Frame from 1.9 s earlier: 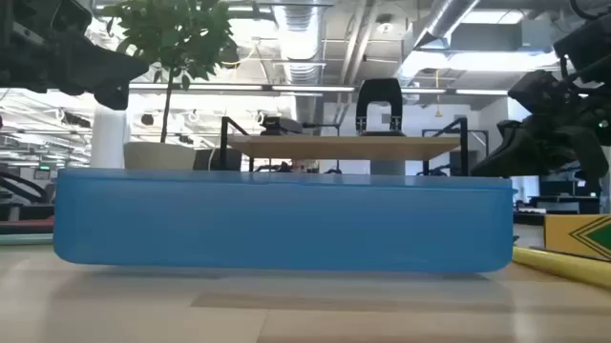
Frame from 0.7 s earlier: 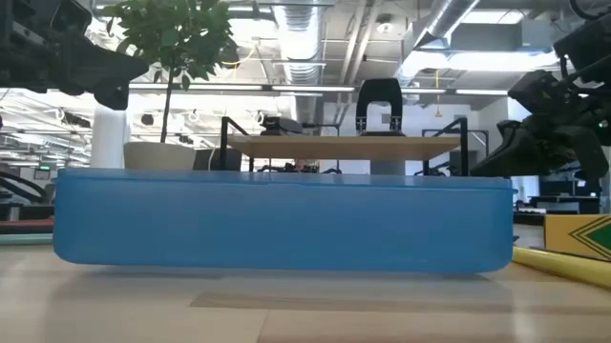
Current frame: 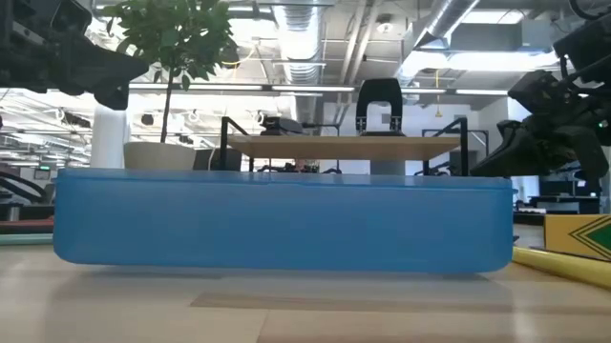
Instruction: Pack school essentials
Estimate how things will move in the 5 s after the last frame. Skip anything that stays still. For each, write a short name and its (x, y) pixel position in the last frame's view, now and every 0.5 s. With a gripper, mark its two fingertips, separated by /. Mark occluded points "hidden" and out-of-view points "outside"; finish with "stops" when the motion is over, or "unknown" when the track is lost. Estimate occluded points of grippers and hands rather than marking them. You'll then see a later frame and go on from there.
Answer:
robot's right gripper: (473, 174)/(472, 174) (473, 174)/(472, 173) (473, 174)/(472, 174) (473, 174)/(472, 174) (473, 174)/(472, 174) (473, 174)/(472, 173) (472, 174)/(472, 174) (471, 173)/(470, 172) (469, 173)/(469, 172) (441, 48)/(441, 49) (442, 30)/(442, 31)

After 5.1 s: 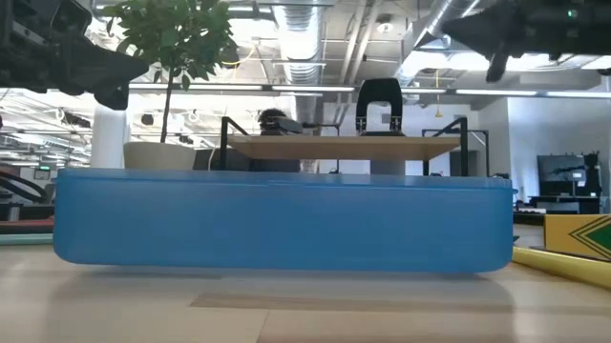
robot's left gripper: (144, 68)/(144, 68) (147, 69)/(147, 69) (149, 63)/(149, 63) (150, 46)/(150, 46) (165, 47)/(165, 47) (172, 54)/(165, 43) stops
robot's right gripper: (441, 21)/(441, 23) (426, 12)/(425, 19) (440, 98)/(441, 108) (472, 180)/(475, 188) (474, 190)/(482, 197) (469, 184)/(477, 194) (479, 237)/(489, 237) (482, 238)/(493, 238) (487, 169)/(500, 179) (592, 144)/(606, 168) (601, 165)/outside

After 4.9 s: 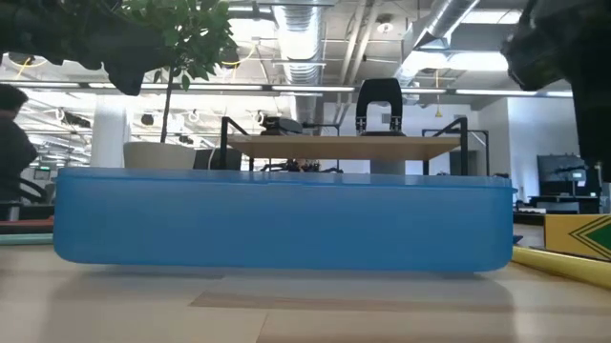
yellow and green crayon box: (586, 236) (586, 236) (586, 236) (588, 236) (591, 236) (594, 236) (594, 236) (593, 236) (590, 236) (578, 237) (567, 238)
robot's right gripper: (589, 163)/outside (599, 163)/outside (606, 211)/outside (608, 226)/outside outside (603, 149)/outside outside outside outside outside (586, 237)/outside

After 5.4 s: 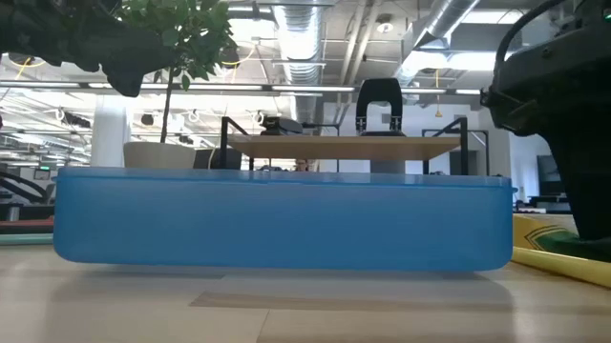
yellow and green crayon box: (558, 239) (564, 238) (573, 238) (579, 237) stops
robot's right gripper: (581, 246)/outside (568, 165)/(598, 183) outside outside outside (522, 142)/(582, 176) (554, 269)/(608, 268) (603, 280)/outside (609, 216)/(609, 216) outside outside

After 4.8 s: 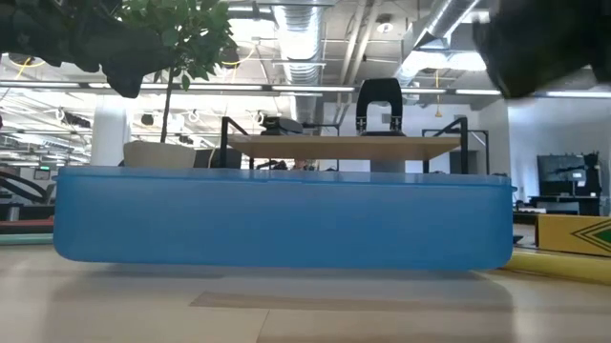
yellow highlighter: (563, 265) (565, 262) (524, 208) (411, 202) (320, 244) stops
robot's left gripper: (171, 60)/(161, 46) (171, 61)/(162, 47) (171, 61)/(162, 47) (171, 62)/(161, 49) (171, 62)/(162, 49) (172, 68)/(164, 56) (153, 121)/(143, 115) (131, 155)/(119, 153) stops
robot's right gripper: outside outside outside (407, 137)/(407, 138) (475, 149)/(475, 149) (498, 133)/(502, 134) (497, 114)/(512, 127) (545, 123)/(560, 132) (599, 136)/(600, 156) outside outside

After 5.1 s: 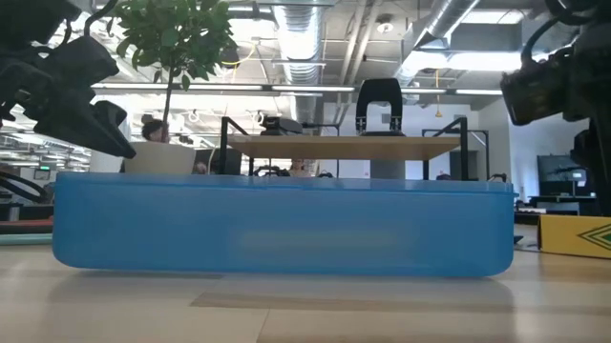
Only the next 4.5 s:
yellow and green crayon box: (587, 236) (588, 228) (589, 222) (589, 224) (589, 221) (588, 211) (578, 175) (496, 139) (389, 97) (372, 133)
robot's right gripper: outside outside/(599, 250) outside/(598, 253) outside outside outside/(602, 237) (607, 193)/(585, 215) (456, 64)/(440, 113) (363, 86)/(347, 133) (354, 136)/(336, 183)

